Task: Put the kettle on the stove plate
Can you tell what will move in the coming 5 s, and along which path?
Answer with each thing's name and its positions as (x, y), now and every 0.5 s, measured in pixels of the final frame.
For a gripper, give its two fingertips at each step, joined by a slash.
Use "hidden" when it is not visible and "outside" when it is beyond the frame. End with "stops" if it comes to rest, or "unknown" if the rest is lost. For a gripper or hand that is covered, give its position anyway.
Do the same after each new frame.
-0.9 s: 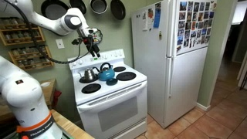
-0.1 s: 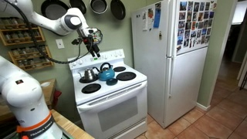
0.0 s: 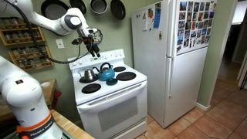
gripper: (99, 57)/(94, 57) (98, 53)/(92, 54) (95, 50)/(89, 51) (98, 55)/(92, 55) (102, 60)/(96, 59) (105, 62)/(100, 61) (105, 62)/(100, 61) (105, 63)/(100, 62) (106, 64)/(101, 63) (106, 65)/(104, 65) (106, 66)/(105, 65)

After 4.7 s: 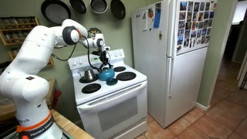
teal kettle with black handle: (106, 73) (105, 71) (104, 69) (101, 70) (95, 73) (93, 76) (92, 77) (91, 79) (91, 81) stops
gripper: (106, 65)/(104, 65) (105, 65)/(105, 65) (103, 62)/(103, 62) (99, 63)/(99, 63) (94, 66)/(94, 66) (91, 68)/(91, 68) (91, 70)/(90, 70) (90, 71)/(89, 71) (90, 72)/(89, 72) stops

